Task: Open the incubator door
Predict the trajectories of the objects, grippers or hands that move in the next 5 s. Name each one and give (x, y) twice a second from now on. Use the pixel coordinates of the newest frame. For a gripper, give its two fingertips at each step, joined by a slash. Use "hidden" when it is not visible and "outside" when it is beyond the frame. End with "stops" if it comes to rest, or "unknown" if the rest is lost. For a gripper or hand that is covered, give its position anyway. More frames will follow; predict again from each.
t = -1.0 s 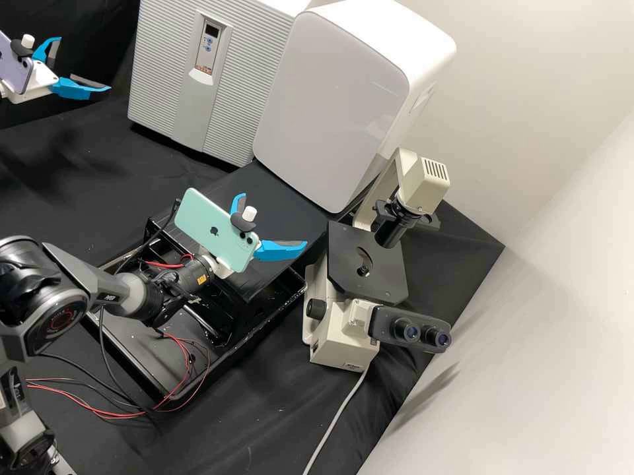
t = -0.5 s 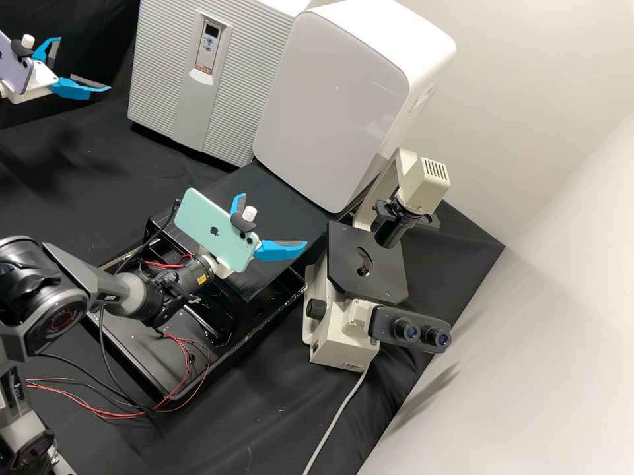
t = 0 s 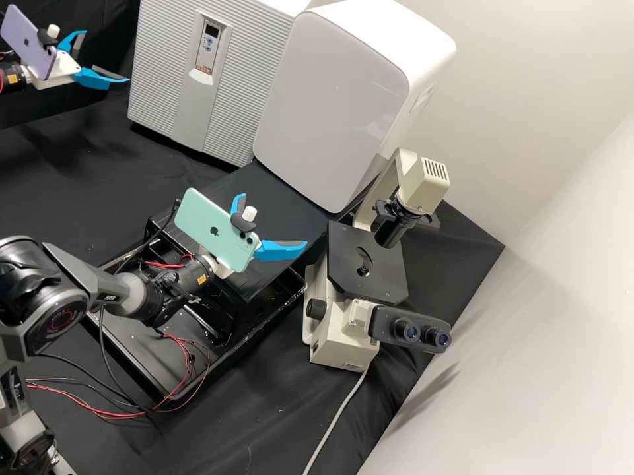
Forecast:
left gripper: (86, 32)/(130, 80) (122, 21)/(157, 65) (128, 25)/(163, 66) (133, 29)/(169, 66) (138, 33)/(174, 67) (138, 34)/(172, 69) (137, 34)/(171, 67) (137, 35)/(171, 64) (135, 38)/(164, 62) (134, 41)/(156, 61) (130, 45)/(147, 63)

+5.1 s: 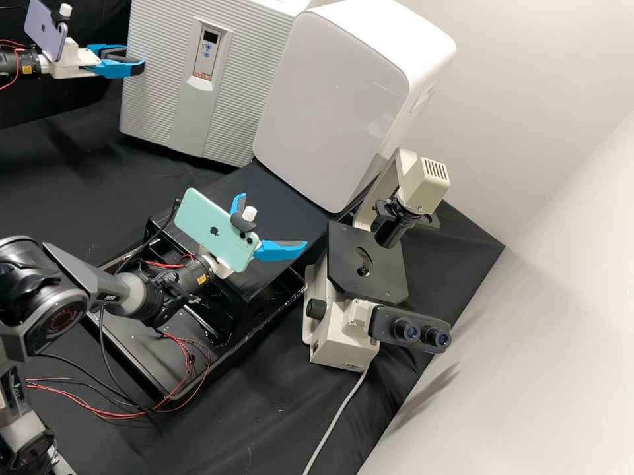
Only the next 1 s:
ribbed grey incubator door: (204, 81) (203, 87) (217, 104)
left gripper: (129, 47)/(146, 63) (125, 73)/(135, 89) (124, 74)/(125, 87)

